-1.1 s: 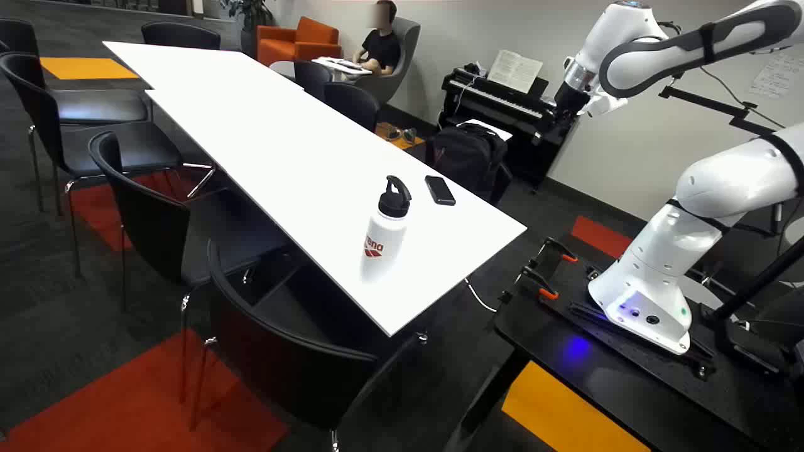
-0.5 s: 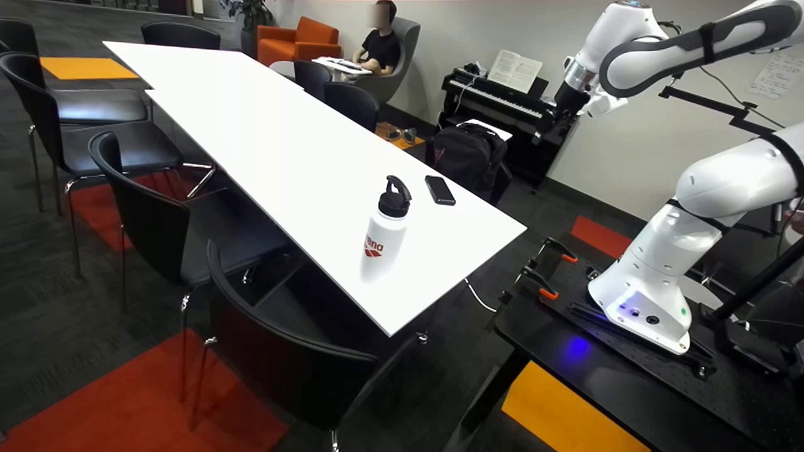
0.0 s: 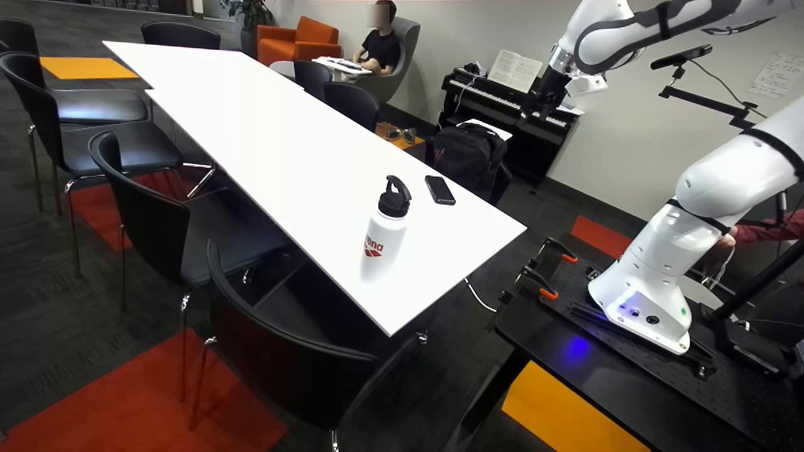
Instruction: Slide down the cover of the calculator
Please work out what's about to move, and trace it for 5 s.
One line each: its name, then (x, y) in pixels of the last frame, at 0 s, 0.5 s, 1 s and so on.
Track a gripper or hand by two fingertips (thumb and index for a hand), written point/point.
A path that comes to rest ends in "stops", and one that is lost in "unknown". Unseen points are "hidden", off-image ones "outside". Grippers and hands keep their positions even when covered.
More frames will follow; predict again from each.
human hand: (724, 235)/(717, 244) (732, 232)/(722, 242) (740, 229)/(727, 241) (744, 230)/(728, 243) (732, 245)/(716, 257) (730, 254)/(715, 265) (735, 262)/(720, 274) (739, 267)/(724, 280) (742, 269)/(727, 282) (749, 268)/(735, 280) (759, 264)/(745, 276)
gripper: (540, 119)/(522, 123) (512, 129)/(497, 131) (509, 130)/(494, 132) (483, 140)/(466, 140) (463, 157)/(444, 156) (457, 165)/(438, 164) (451, 173)/(432, 171) (448, 180)/(428, 179) (447, 183)/(428, 182) (439, 181)/(431, 181) (435, 185)/(434, 185)

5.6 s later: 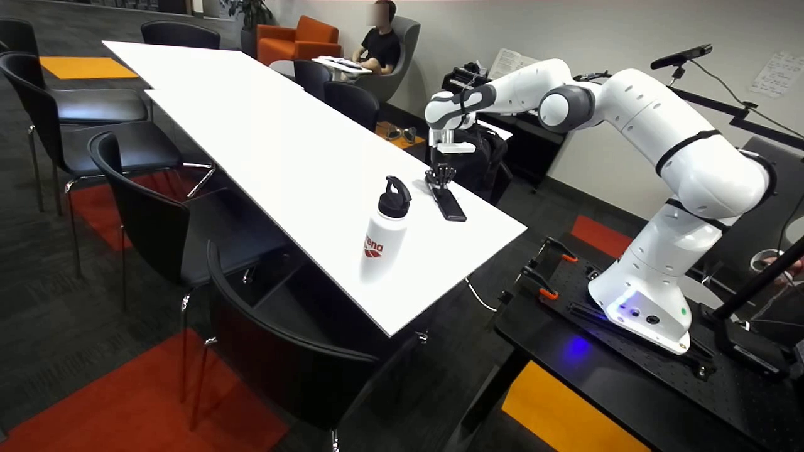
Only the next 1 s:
human hand: (770, 260)/(758, 271) (784, 240)/(773, 252) (795, 222)/(786, 236)
gripper: (441, 195)/(441, 195) (439, 181)/(439, 181) (447, 157)/(447, 157)

